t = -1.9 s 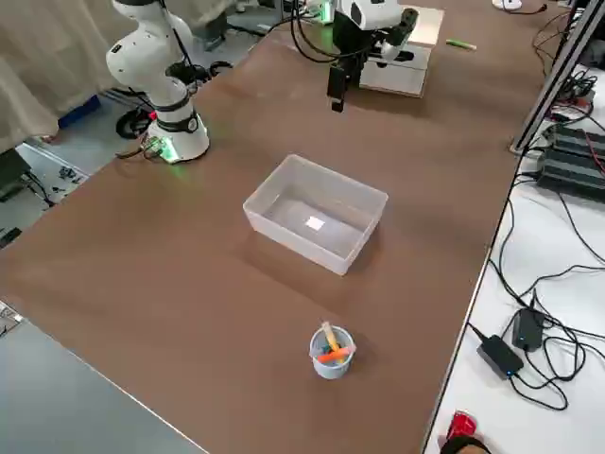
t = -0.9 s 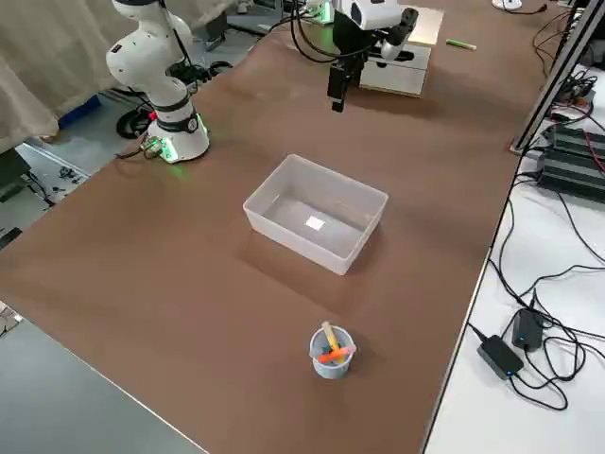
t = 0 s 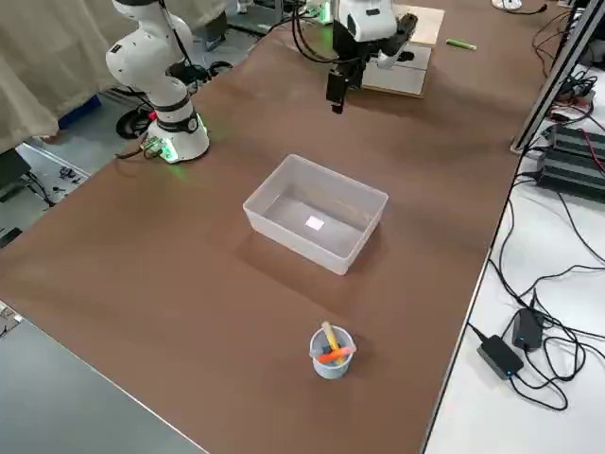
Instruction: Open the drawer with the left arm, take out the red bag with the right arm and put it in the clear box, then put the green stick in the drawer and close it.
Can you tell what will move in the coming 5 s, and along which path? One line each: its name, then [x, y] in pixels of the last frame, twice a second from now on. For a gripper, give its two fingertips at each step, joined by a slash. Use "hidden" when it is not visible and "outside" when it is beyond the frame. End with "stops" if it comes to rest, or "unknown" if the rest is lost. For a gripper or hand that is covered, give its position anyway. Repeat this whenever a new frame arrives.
left gripper: [337, 113]/[355, 89] [341, 111]/[361, 88] [345, 109]/[367, 88] [349, 108]/[372, 87] stops
right gripper: outside outside outside [382, 37]/[385, 33] [381, 40]/[384, 37] [381, 43]/[384, 39] [381, 44]/[384, 40] [381, 45]/[384, 41] [380, 47]/[383, 43] stops

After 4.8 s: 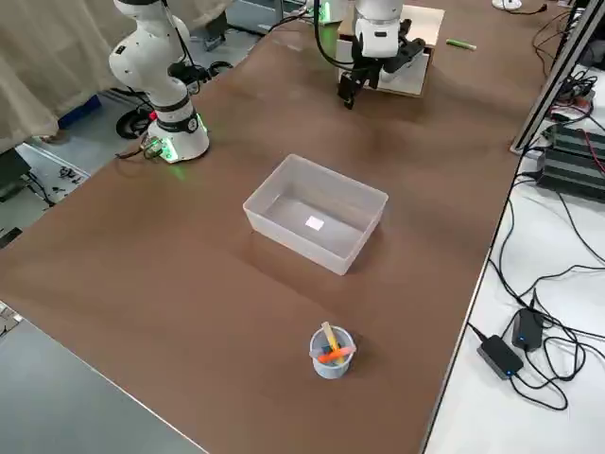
white-fronted wooden drawer: [389, 42] [387, 45] [386, 47] [386, 49] [385, 51] [382, 60] [379, 68] stops
left gripper: [349, 109]/[372, 88] [349, 109]/[372, 88] [349, 109]/[372, 88] [349, 109]/[372, 88] [349, 109]/[372, 88] [349, 108]/[373, 87] [350, 107]/[374, 86] [356, 99]/[382, 80] [366, 85]/[395, 69] [370, 78]/[399, 67] [369, 75]/[399, 70]
right gripper: [379, 50]/[382, 46] [378, 52]/[381, 49] [377, 55]/[380, 51] [376, 56]/[379, 52] [375, 58]/[378, 54] [374, 64]/[377, 60] [372, 70]/[375, 66] [379, 59]/[382, 55] [391, 37]/[394, 33] outside outside

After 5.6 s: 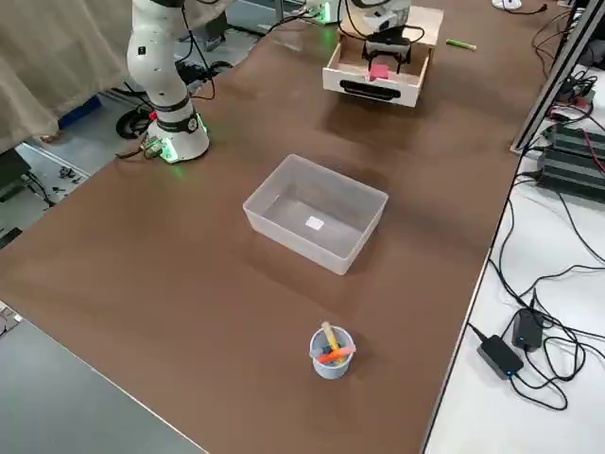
red cube-shaped bag: [379, 74] [378, 73] [377, 73] [376, 73] [378, 71] [384, 66] [384, 73] [358, 130] [340, 168] [327, 193] [316, 213]
green stick: [461, 44] [461, 44] [461, 44] [461, 44] [461, 44] [464, 23] [462, 6] [437, 7] [415, 22] [396, 47] [381, 67]
left gripper: [369, 71]/[398, 74] [367, 72]/[395, 74] [365, 73]/[392, 75] [363, 74]/[389, 76] [368, 69]/[389, 70] [373, 64]/[395, 60] [372, 72]/[394, 64] [347, 132]/[370, 122] [330, 171]/[352, 160] [317, 196]/[338, 185] [305, 217]/[328, 205]
right gripper: outside outside outside [458, 48]/[462, 41] [460, 47]/[462, 43] [463, 26]/[465, 21] [460, 9]/[462, 4] [435, 9]/[437, 4] [413, 25]/[415, 20] [395, 50]/[397, 45] [380, 71]/[383, 64]

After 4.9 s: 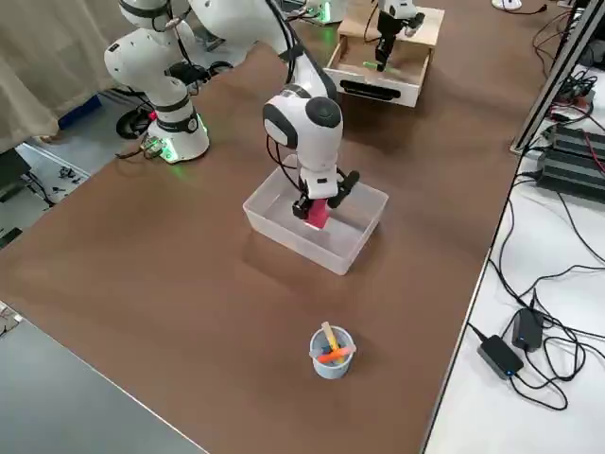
white-fronted wooden drawer: [378, 72] [378, 72] [378, 72] [378, 72] [378, 72] [378, 72] [378, 72] [379, 69] [382, 62] [384, 54] [386, 48]
left gripper: [306, 217]/[327, 205] [302, 218]/[331, 204] [324, 179]/[355, 171] [354, 131]/[384, 129] [369, 99]/[398, 103] [364, 96]/[391, 100] [362, 96]/[387, 101] [362, 93]/[384, 97] [364, 84]/[385, 88] [366, 75]/[386, 78] [367, 67]/[387, 71]

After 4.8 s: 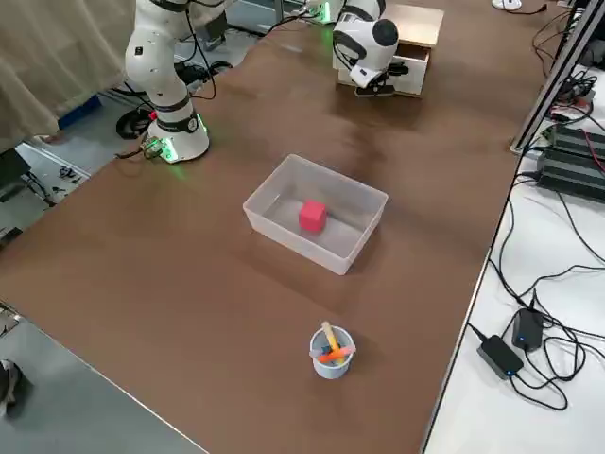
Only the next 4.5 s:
white-fronted wooden drawer: [386, 50] [387, 45] [389, 41] stops
left gripper: [367, 69]/[387, 73] [367, 63]/[387, 67] [368, 58]/[388, 61] [368, 57]/[389, 60] [366, 74]/[389, 74] [358, 84]/[383, 79] [342, 82]/[368, 68] [326, 79]/[353, 58] stops

